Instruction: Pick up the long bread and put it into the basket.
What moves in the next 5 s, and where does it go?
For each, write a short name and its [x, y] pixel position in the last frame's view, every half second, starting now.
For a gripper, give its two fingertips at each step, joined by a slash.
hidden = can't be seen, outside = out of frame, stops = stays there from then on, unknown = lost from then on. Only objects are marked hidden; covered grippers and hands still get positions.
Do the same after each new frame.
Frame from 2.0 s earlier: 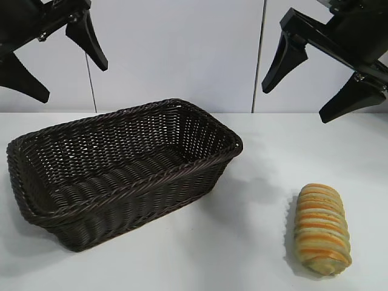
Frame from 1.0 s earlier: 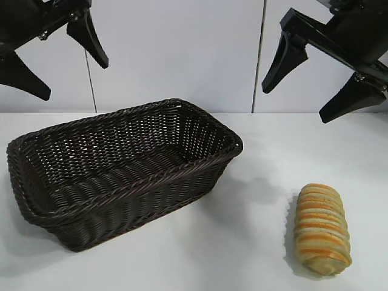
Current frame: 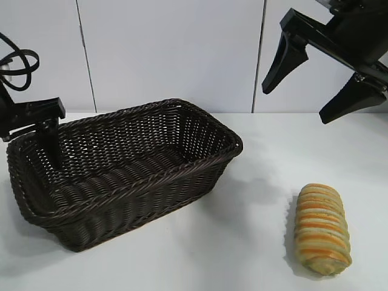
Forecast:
dark wicker basket: [123, 172] [129, 172] [136, 171] [146, 156] [163, 134] [166, 167] stops
left gripper: [0, 188]/[59, 170] [17, 193]/[62, 178] [38, 177]/[53, 173] [51, 152]/[66, 147] [72, 126]/[86, 122] [79, 159]/[94, 156] [61, 144]/[115, 131] [43, 91]/[94, 80] [0, 58]/[32, 50] outside outside

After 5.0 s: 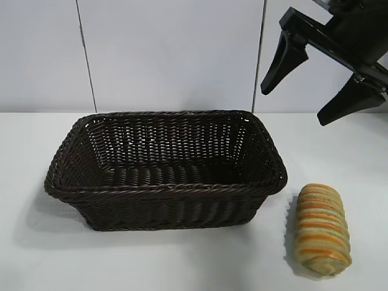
right gripper: [263, 93]/[321, 124] [263, 84]/[320, 114] [264, 75]/[320, 105] [268, 76]/[325, 104] [288, 114]/[351, 136] [309, 152]/[377, 168] [315, 181]/[384, 195] [315, 203]/[384, 218] [305, 200]/[372, 219] [312, 206]/[357, 220] [326, 212]/[343, 215]

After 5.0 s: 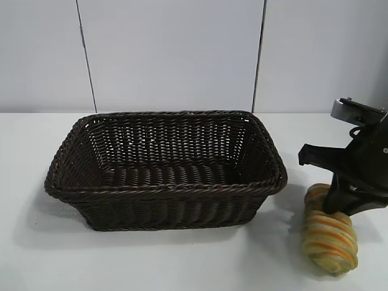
long striped bread: [329, 230] [327, 173] [327, 126] [244, 113] [194, 130] [182, 146] [179, 158] [177, 166] stops
right gripper: [326, 212]/[343, 215] [322, 154]/[339, 157] [320, 107]/[337, 109] [236, 96]/[251, 96] [184, 120]/[195, 115] [165, 128]/[180, 118] [152, 127]/[173, 112] [148, 105]/[181, 89] [171, 48]/[223, 42] [256, 15]/[307, 18] outside

